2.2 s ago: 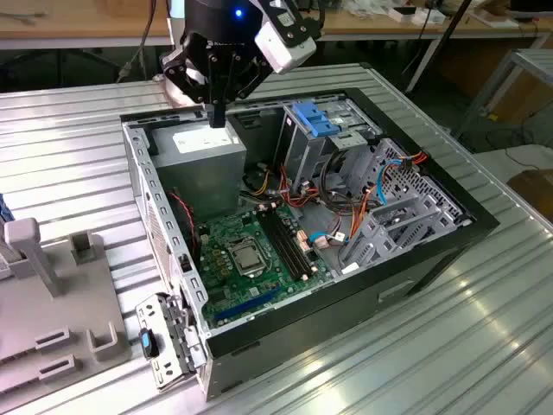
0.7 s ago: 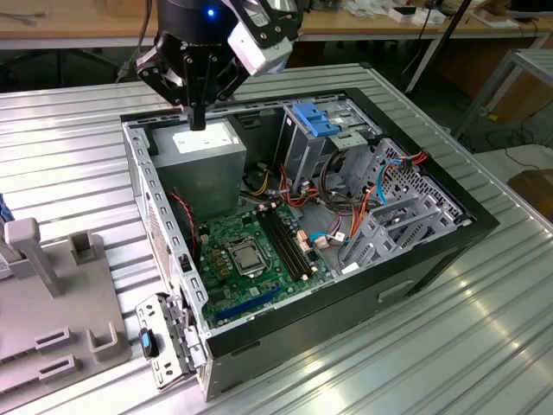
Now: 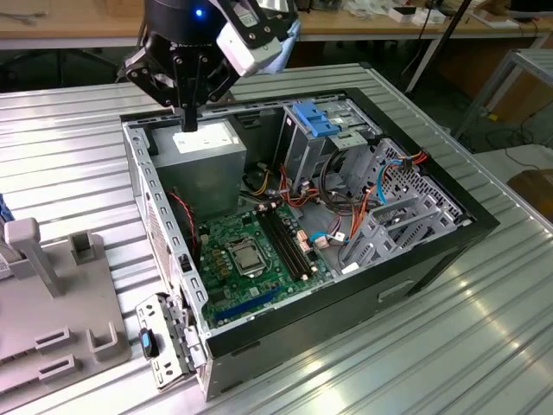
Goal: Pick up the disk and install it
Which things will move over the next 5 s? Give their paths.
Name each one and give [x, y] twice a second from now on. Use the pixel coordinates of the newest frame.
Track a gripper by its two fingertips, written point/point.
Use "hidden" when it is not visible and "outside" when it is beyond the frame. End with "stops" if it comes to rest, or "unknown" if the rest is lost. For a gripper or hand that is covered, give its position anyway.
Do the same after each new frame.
gripper: [193, 129]/[193, 129] [188, 130]/[187, 130] [183, 131]/[182, 131] [178, 132]/[178, 132] [174, 132]/[174, 133] [169, 133]/[168, 133] [163, 134]/[163, 134] [158, 135]/[158, 135] [154, 136]/[154, 136] [150, 136]/[149, 137] [144, 137]/[144, 138]

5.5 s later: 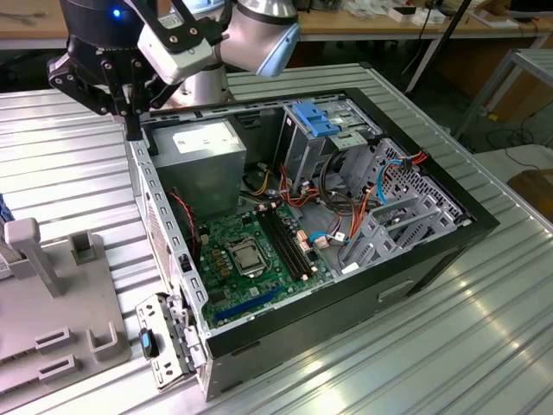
gripper: [139, 138]/[138, 138] [134, 139]/[134, 139] [129, 140]/[129, 140] [124, 141]/[123, 141] [119, 142]/[118, 142] [112, 143]/[112, 143] [105, 144]/[105, 144] [98, 145]/[98, 145] [88, 147]/[87, 147] [79, 149]/[78, 149] [64, 150]/[63, 150]

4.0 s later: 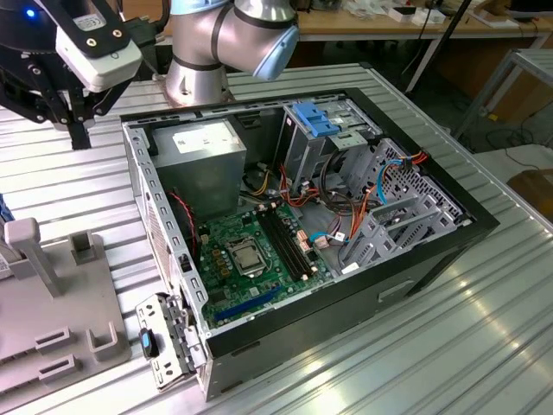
gripper: [88, 147]/[87, 147] [79, 149]/[78, 149] [64, 150]/[63, 150] [45, 151]/[44, 151] [16, 156]/[15, 156] outside outside outside outside outside outside

